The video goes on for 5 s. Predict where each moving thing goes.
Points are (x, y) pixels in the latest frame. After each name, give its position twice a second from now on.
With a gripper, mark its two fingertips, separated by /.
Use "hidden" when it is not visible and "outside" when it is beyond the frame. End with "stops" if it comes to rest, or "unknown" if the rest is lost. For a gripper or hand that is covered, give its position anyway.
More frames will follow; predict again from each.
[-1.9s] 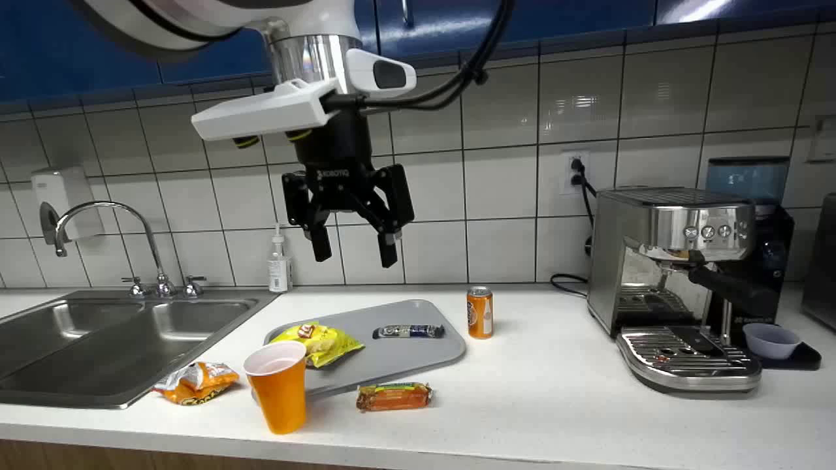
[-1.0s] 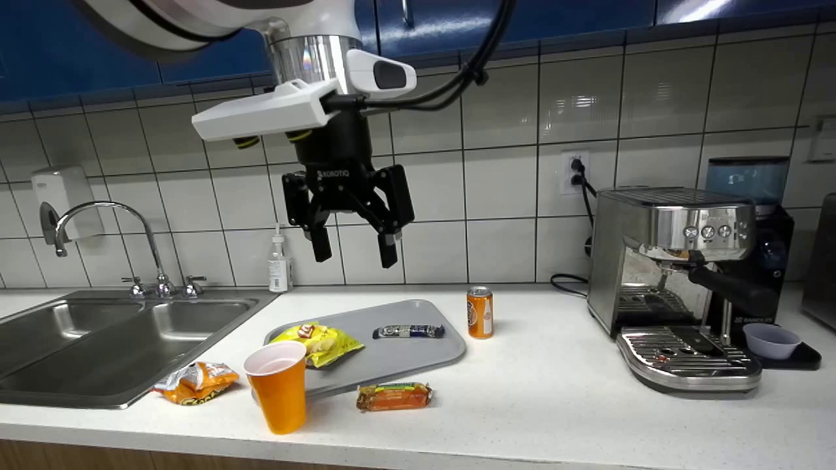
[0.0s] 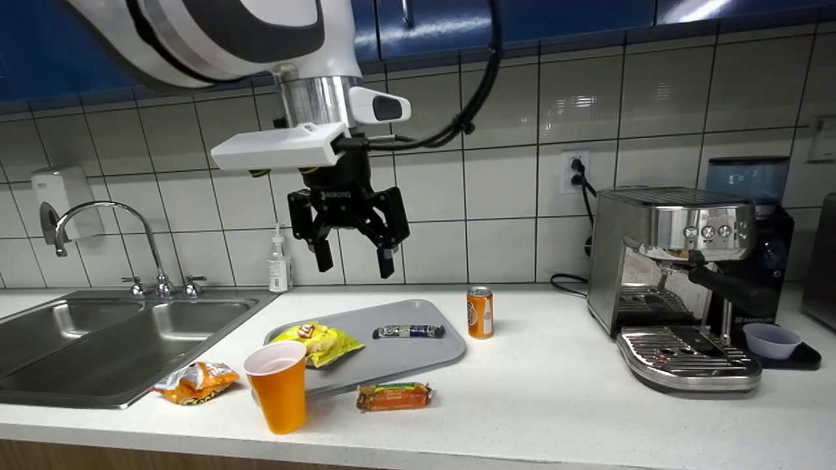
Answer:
gripper: (388, 274)/(329, 271) (378, 287)/(324, 283) (375, 290)/(326, 286) (371, 292)/(326, 288) (358, 293)/(319, 288) (339, 300)/(306, 293) (326, 306)/(299, 297) (326, 315)/(304, 304) (325, 325)/(307, 314) (322, 329)/(305, 318) (321, 331)/(308, 323)

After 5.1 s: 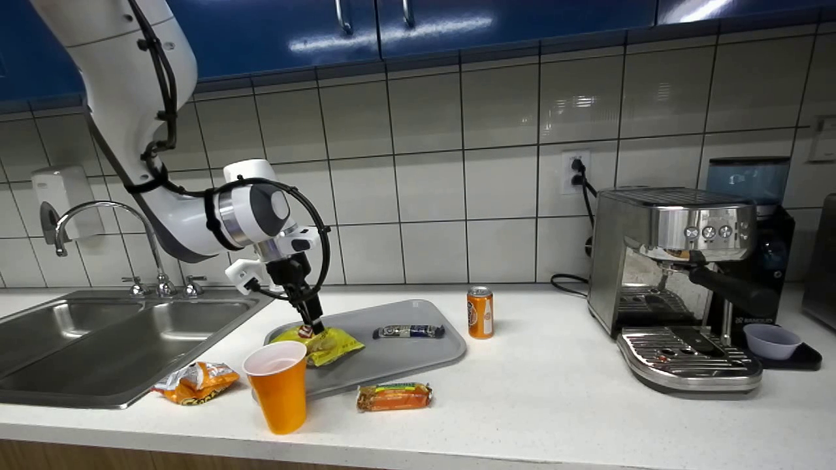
yellow chip bag: (317, 345) (320, 342) (321, 339) (311, 329) (290, 322) (264, 323) (243, 324) (229, 326) (227, 333) (225, 343) (225, 343)
gripper: (320, 331)/(310, 325) (318, 329)/(318, 329) (320, 328)/(320, 328) (312, 315)/(312, 315) (287, 309)/(287, 309) (261, 309)/(261, 309) (240, 312)/(240, 312) (226, 313)/(226, 312) (225, 319)/(225, 319) (230, 321)/(220, 319) (231, 318)/(205, 313)

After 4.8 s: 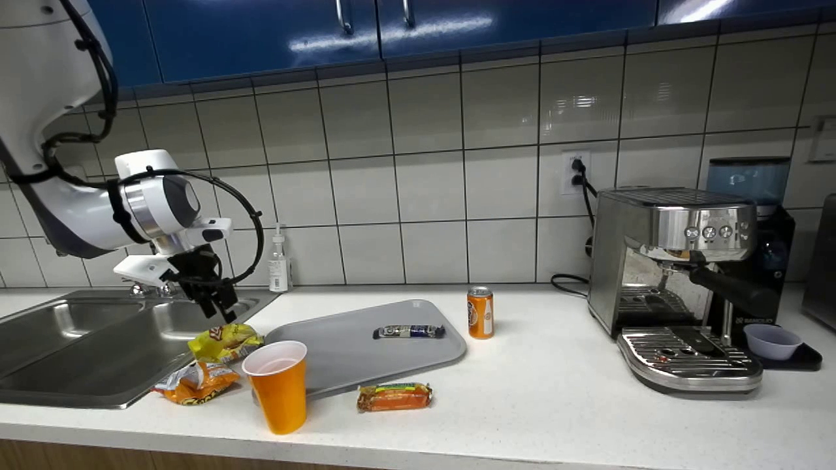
gripper: (232, 320)/(212, 316) (225, 319)/(196, 314) (220, 324)/(188, 320) (218, 333)/(185, 329) (218, 343)/(184, 338) (214, 345)/(182, 339) (211, 351)/(183, 344) (210, 359)/(185, 351) (212, 367)/(189, 359) (216, 369)/(194, 360) (219, 368)/(197, 360)

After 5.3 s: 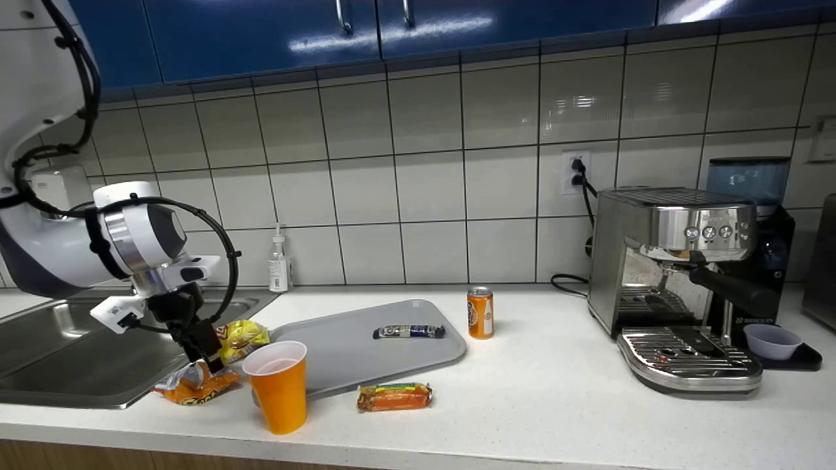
orange snack bag: (197, 383) (197, 383) (192, 384) (191, 382) (194, 376) (205, 363) (225, 350) (239, 344) (251, 339) (264, 335) (276, 334)
gripper: (218, 368)/(196, 360) (216, 369)/(195, 362) (209, 371)/(202, 368) (204, 369)/(204, 369) (207, 361)/(207, 361) (215, 346)/(215, 346) (233, 335)/(232, 335) (253, 330)/(253, 330) (268, 322)/(268, 322) (276, 319)/(276, 319) (290, 318)/(290, 318)

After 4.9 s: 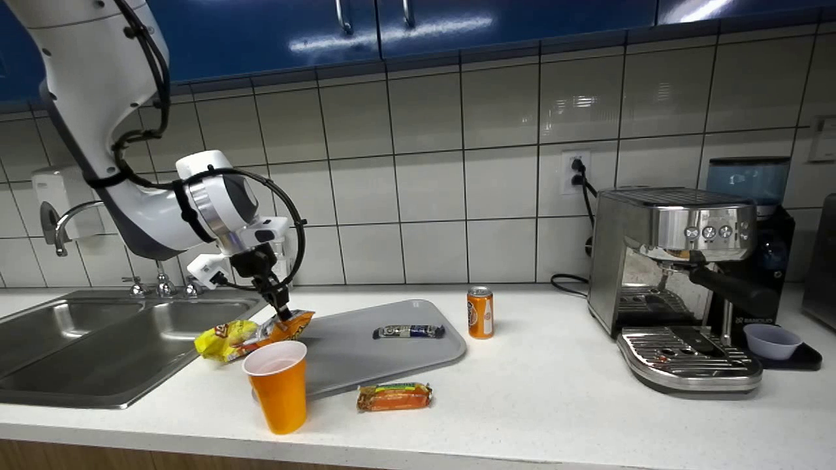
orange snack bag: (273, 334) (285, 334) (291, 338) stops
gripper: (286, 318)/(286, 318) (296, 320)/(296, 320) (300, 323)/(296, 321) (309, 319)/(294, 313) (321, 310)/(302, 302) (341, 303)/(321, 295) (363, 302)/(343, 293) (383, 302)/(364, 292) (395, 304)/(378, 293) stops

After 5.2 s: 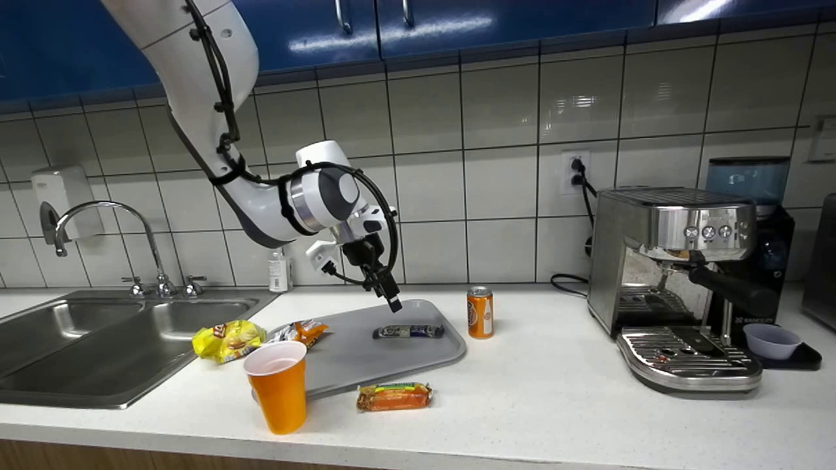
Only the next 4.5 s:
gripper: (398, 309)/(381, 297) (402, 315)/(389, 301) (406, 321)/(395, 306) (408, 328)/(398, 313) (410, 335)/(401, 319) (407, 338)/(401, 321) (408, 339)/(403, 322) (408, 340)/(405, 324) stops

